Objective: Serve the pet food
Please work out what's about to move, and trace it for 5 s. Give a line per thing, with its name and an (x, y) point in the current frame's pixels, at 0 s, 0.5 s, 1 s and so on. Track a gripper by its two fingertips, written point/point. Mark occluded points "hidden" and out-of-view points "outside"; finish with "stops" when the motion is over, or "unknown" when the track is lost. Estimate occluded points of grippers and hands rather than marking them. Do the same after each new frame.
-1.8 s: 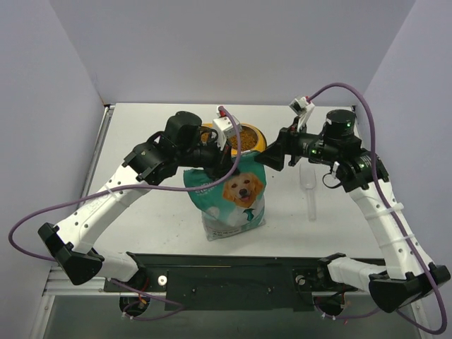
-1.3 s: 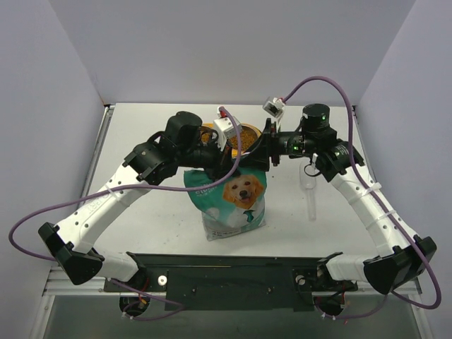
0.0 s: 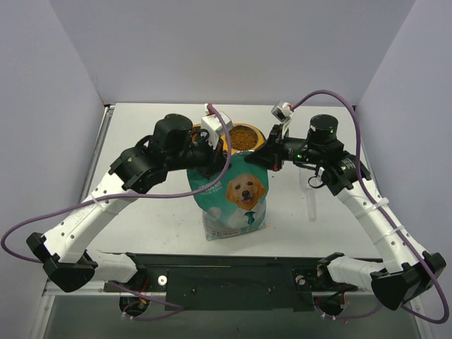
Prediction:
robot's left gripper: (230, 164)/(230, 164) (224, 163)/(225, 164) (221, 163)/(222, 164) (217, 164)/(219, 166) (211, 167)/(211, 167) (208, 169)/(210, 170) (204, 169)/(206, 171) (199, 171)/(199, 171) (176, 168)/(191, 176) (195, 168)/(204, 173) (198, 171)/(200, 172)

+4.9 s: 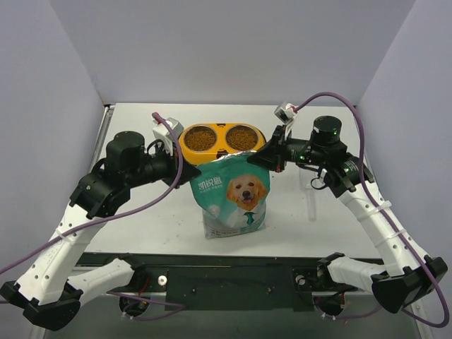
robot's left gripper: (199, 171)/(199, 171) (199, 168)/(200, 168) (211, 163)/(211, 163) (211, 161)/(215, 164) (230, 163)/(230, 163) (226, 158)/(231, 162) (238, 160)/(241, 164) (242, 165)/(242, 165) (235, 158)/(243, 166) (225, 148)/(238, 159) (134, 103)/(160, 102)
robot's right gripper: (248, 158)/(249, 157) (249, 157)/(250, 155) (249, 157)/(250, 156) (249, 159)/(250, 158) (250, 160)/(251, 159) (250, 161)/(251, 159) (250, 162)/(251, 161) (250, 163)/(256, 154) (255, 154)/(270, 142) (272, 153)/(292, 144) (350, 148)/(387, 159)

